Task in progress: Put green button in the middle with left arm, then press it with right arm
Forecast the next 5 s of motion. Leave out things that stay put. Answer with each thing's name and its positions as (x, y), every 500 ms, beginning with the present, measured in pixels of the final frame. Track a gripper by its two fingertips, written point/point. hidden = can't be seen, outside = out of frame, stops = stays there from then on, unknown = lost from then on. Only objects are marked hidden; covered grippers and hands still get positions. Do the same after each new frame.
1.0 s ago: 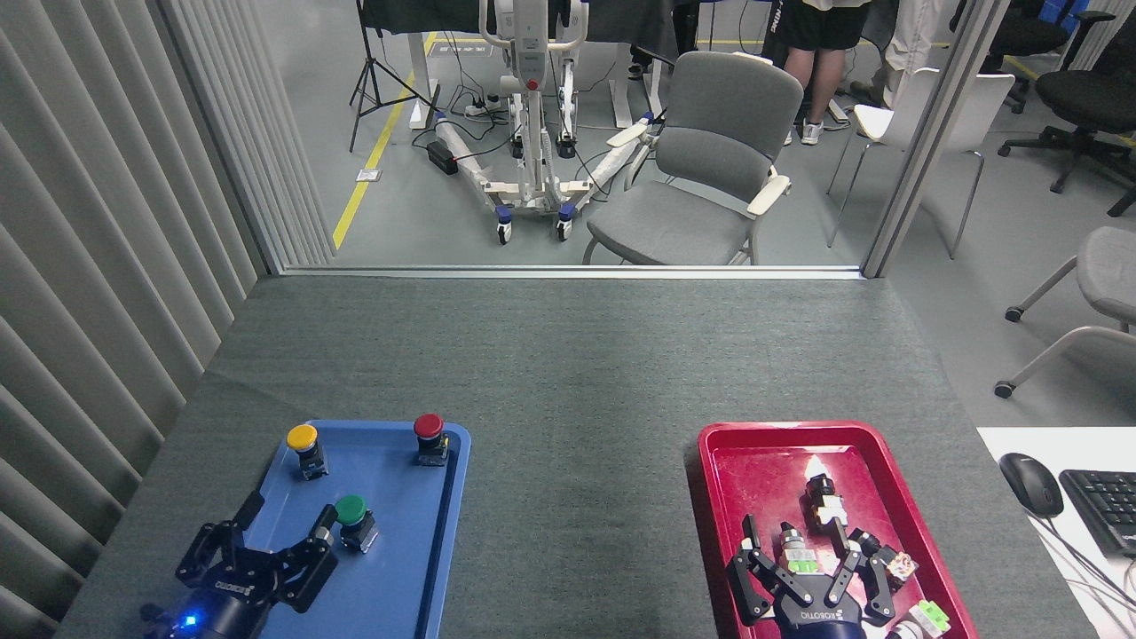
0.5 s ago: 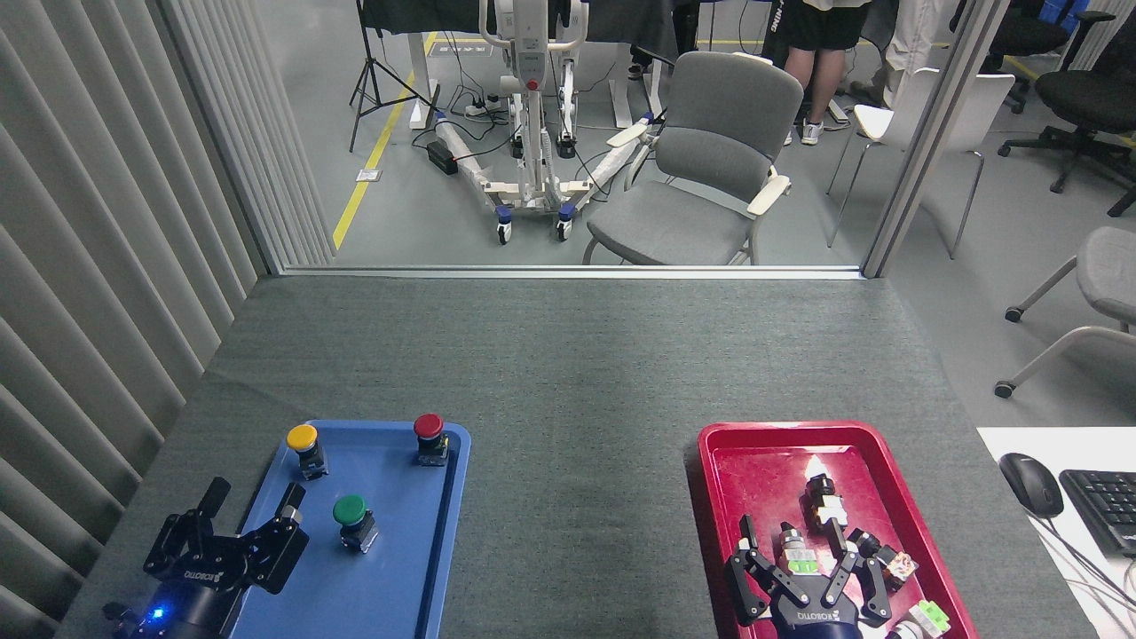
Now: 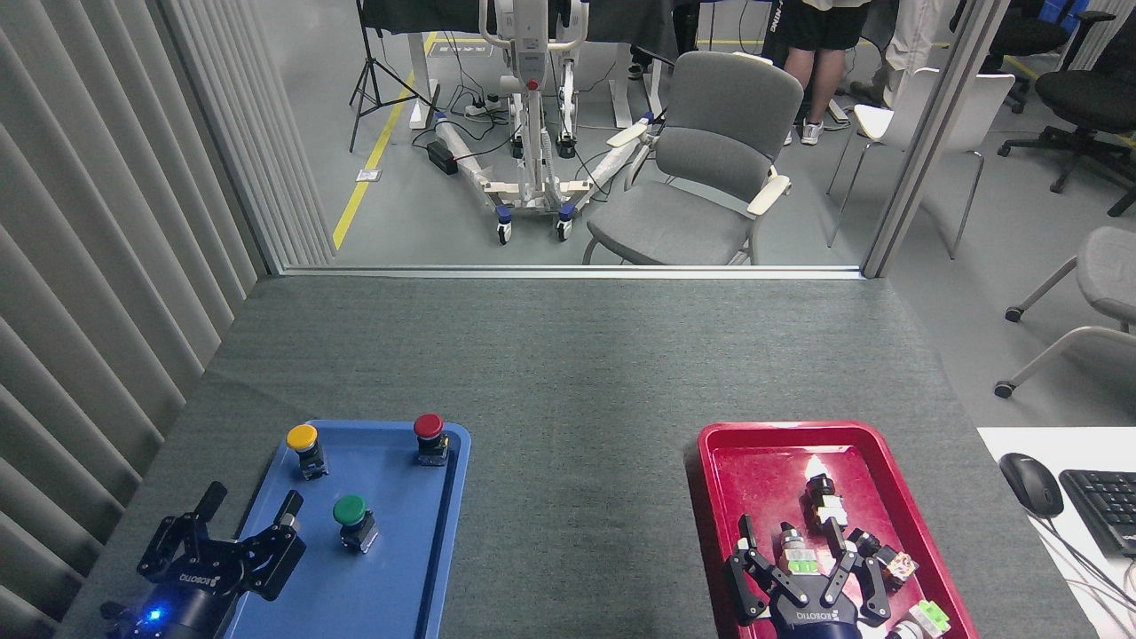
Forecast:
green push button: (355, 524) (355, 524) (355, 524) (355, 524) (355, 523) (367, 511) (514, 496) (564, 527) stops
robot's left gripper: (223, 478)/(292, 485) (225, 488)/(294, 497) (279, 515)/(343, 534) (306, 510)/(366, 527) (361, 498)/(387, 507) (380, 493)/(380, 493) (529, 480)/(529, 480) (541, 502)/(590, 537) (435, 460)/(490, 497) (261, 488)/(331, 492) (248, 487)/(318, 489)
robot's right gripper: (825, 520)/(747, 519) (827, 520)/(748, 518) (829, 521)/(751, 519) (829, 522)/(750, 520) (827, 524)/(749, 522) (825, 525)/(747, 523) (825, 525)/(747, 524) (821, 521)/(744, 522) (803, 514)/(751, 514) (747, 495)/(747, 495) (676, 496)/(676, 496)

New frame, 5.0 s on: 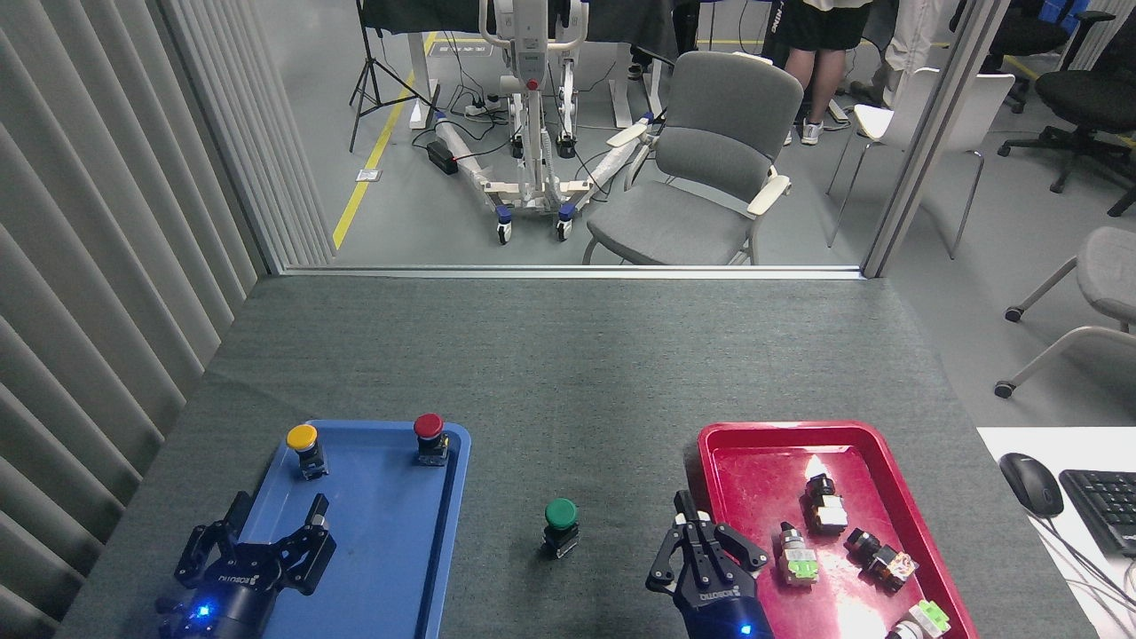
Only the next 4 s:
robot's right gripper: (683, 495)/(683, 495) (605, 507)/(605, 507) (569, 505)/(569, 505) (552, 516)/(552, 516) (587, 491)/(534, 510) (688, 453)/(615, 467) (803, 501)/(727, 506) (824, 518)/(746, 520) unknown

